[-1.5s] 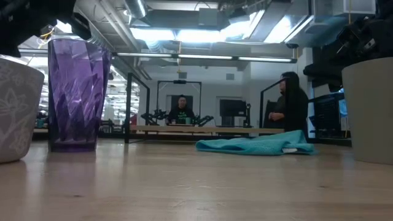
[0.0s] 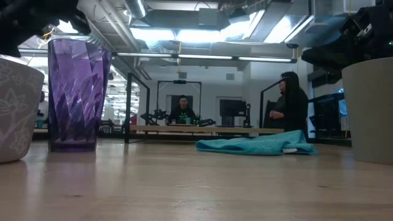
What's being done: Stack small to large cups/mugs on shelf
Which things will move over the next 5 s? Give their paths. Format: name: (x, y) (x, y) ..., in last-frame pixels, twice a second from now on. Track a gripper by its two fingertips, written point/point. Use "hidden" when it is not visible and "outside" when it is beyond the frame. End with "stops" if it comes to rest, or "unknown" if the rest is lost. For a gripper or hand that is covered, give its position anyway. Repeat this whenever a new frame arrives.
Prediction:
robot's right gripper: (303, 55)/(302, 58) (303, 55)/(302, 58) (299, 53)/(299, 56) outside outside outside outside outside outside outside outside

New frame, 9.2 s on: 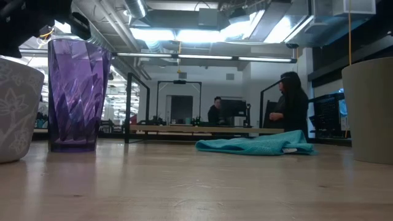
tall beige cup: (376, 110) (353, 112) stops

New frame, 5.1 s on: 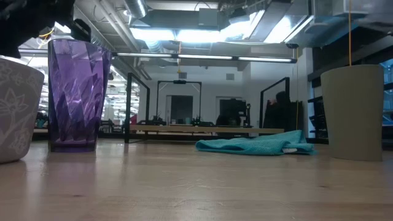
clear glass mug: (377, 15) (278, 7) (235, 31) (236, 60) (238, 87) (242, 92) (233, 99) (239, 106) (239, 107) (240, 112) (240, 112)
robot's left gripper: outside outside outside (95, 15)/(95, 14) (96, 21)/(95, 20) stops
robot's right gripper: outside (303, 5)/(303, 5) (254, 35)/(254, 35) (252, 61)/(252, 61) (254, 86)/(254, 86) (257, 91)/(258, 91) (248, 98)/(249, 98) (255, 103)/(255, 103) (254, 104)/(254, 104) (250, 104)/(256, 105) (249, 106)/(256, 106)

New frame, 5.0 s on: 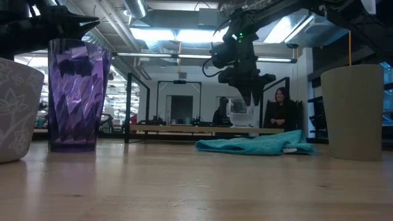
robot's left gripper: (98, 22)/(97, 21) (98, 22)/(97, 21) (98, 22)/(97, 21) (98, 22)/(97, 21) (98, 22)/(97, 21) (97, 22)/(97, 21) (97, 22)/(97, 21) (96, 21)/(95, 20) (95, 20)/(94, 19) (94, 20)/(93, 18) (90, 17)/(89, 16)
robot's right gripper: (249, 106)/(256, 106) (237, 97)/(244, 98) (235, 94)/(241, 95) (232, 96)/(233, 96) (231, 103)/(231, 103) (230, 110)/(231, 110) (224, 109)/(224, 109) (214, 108)/(214, 108) (181, 73)/(181, 73) (220, 71)/(221, 71) (240, 84)/(241, 84)

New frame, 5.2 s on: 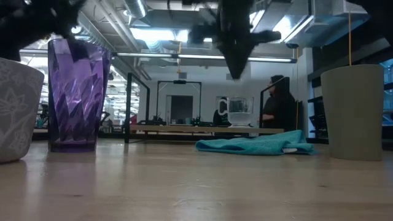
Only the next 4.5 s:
robot's left gripper: outside outside outside outside outside (195, 33)/(195, 32) (215, 61)/(215, 60) (216, 95)/(216, 95) (220, 96)/(221, 96) (222, 103)/(222, 102)
robot's right gripper: (237, 80)/(238, 80) (232, 60)/(233, 60) (234, 59)/(236, 60) (231, 51)/(232, 51) (247, 28)/(248, 28) (264, 27)/(266, 28) (270, 59)/(271, 59) (251, 62)/(252, 63) (261, 73)/(262, 74) (259, 78)/(261, 78)

